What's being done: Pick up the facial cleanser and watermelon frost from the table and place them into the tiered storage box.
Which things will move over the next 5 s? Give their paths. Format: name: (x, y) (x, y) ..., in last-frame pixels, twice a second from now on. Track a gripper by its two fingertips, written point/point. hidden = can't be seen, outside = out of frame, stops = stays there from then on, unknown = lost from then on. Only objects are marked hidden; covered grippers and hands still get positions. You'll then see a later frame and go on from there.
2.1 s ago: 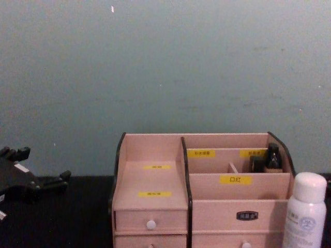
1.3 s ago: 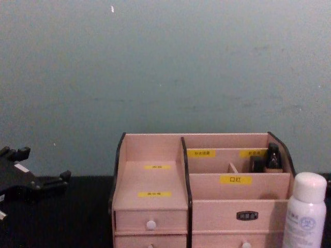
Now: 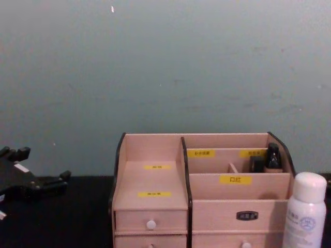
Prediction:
right gripper: outside outside outside outside outside outside (284, 219)/(313, 198) (283, 222)/(310, 200) (279, 221)/(306, 200) (277, 222)/(304, 201) (280, 220)/(303, 202)

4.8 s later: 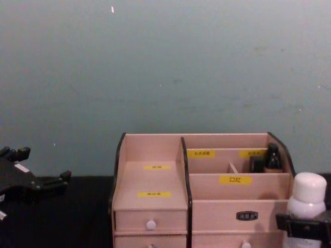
white spray bottle: (304, 221) (304, 221) (304, 218) (303, 215) (296, 200) (277, 166) (259, 133) (240, 120) (227, 122) (222, 127) (219, 141)
right gripper: (278, 222)/(305, 200) (283, 219)/(300, 206) (283, 215)/(300, 202) (282, 211)/(299, 199) (275, 194)/(292, 183) (258, 158)/(274, 150) (242, 122)/(257, 117) (224, 109)/(239, 105) (211, 112)/(226, 107) (206, 117)/(221, 112) (203, 133)/(218, 127)

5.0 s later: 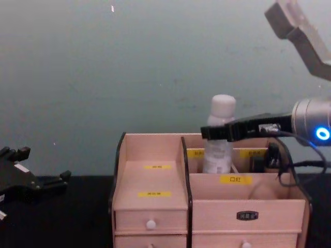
white spray bottle: (219, 141) (221, 152) (220, 153) (219, 154) stops
right gripper: (203, 133)/(218, 127) (204, 146)/(219, 139) (203, 150)/(219, 141) (201, 153)/(219, 143) (199, 153)/(227, 140) (207, 139)/(240, 128) (232, 171)/(261, 152) (281, 212)/(307, 199) outside outside outside

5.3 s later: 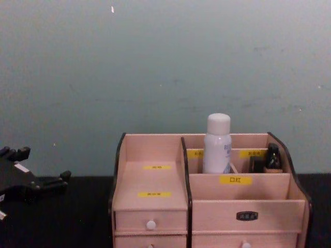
clear jar with blue lid: hidden hidden hidden hidden hidden (257, 226) (221, 183) (191, 161) (172, 161) (152, 162) (152, 164)
right gripper: outside outside outside outside outside (245, 228)/(266, 198) (208, 180)/(229, 156) (178, 156)/(199, 136) (159, 155)/(178, 138) (139, 155)/(158, 140) (138, 158)/(160, 141)

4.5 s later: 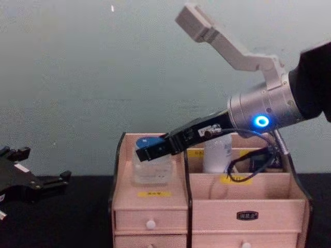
clear jar with blue lid: (152, 162) (152, 164) (152, 167) (152, 170) stops
right gripper: (139, 155)/(158, 140) (138, 158)/(160, 141) (137, 160)/(162, 142) (137, 163)/(164, 143) (161, 138)/(192, 119) (186, 113)/(220, 95) (278, 128)/(317, 110) (321, 165)/(330, 145) (326, 183)/(330, 164) (324, 195)/(330, 176) (323, 194)/(330, 175)

